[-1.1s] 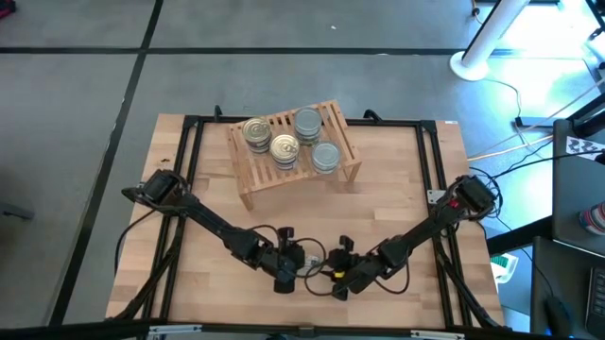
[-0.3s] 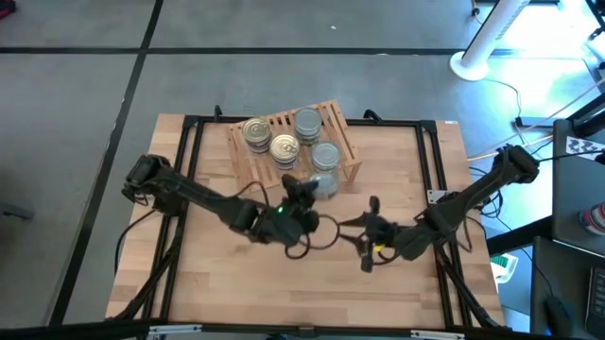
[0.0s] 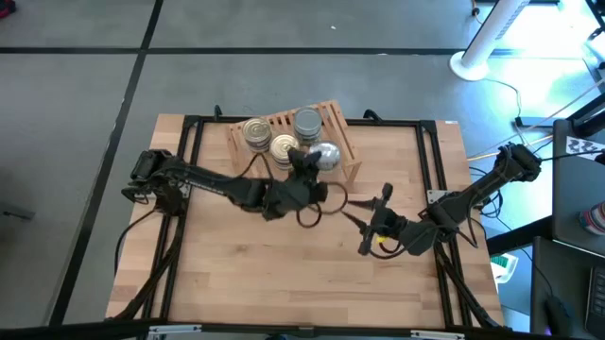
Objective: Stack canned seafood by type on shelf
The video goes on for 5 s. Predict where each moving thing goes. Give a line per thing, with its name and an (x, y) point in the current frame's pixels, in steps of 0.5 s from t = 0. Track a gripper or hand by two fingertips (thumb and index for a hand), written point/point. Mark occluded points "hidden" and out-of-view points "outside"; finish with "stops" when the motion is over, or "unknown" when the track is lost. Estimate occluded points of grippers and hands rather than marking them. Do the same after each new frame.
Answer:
robot's left gripper: (321, 154)/(322, 161) (323, 146)/(324, 154) (324, 151)/(324, 159) (323, 151)/(323, 159) (323, 151)/(323, 159) (324, 152)/(325, 166) (325, 156)/(325, 170) (323, 153)/(325, 167) (284, 150)/(290, 168) (199, 132)/(209, 148) (213, 153)/(220, 168)
robot's right gripper: (341, 213)/(345, 204) (332, 183)/(336, 175) (326, 184)/(329, 175) (323, 169)/(327, 161) (323, 168)/(327, 159) (323, 168)/(327, 159) (324, 166)/(328, 157) (324, 166)/(328, 157) (348, 161)/(352, 152) (378, 151)/(382, 142) (382, 170)/(385, 161)

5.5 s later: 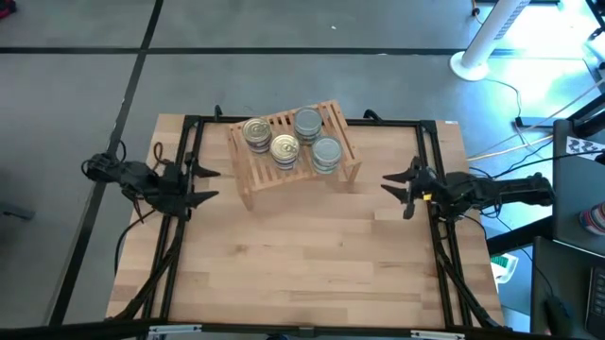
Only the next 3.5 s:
human hand: outside outside outside outside outside (535, 325)/(555, 311) (550, 319)/(564, 310) (551, 320)/(564, 311)
robot's left gripper: (222, 177)/(220, 194) (228, 170)/(230, 187) (239, 175)/(240, 191) stops

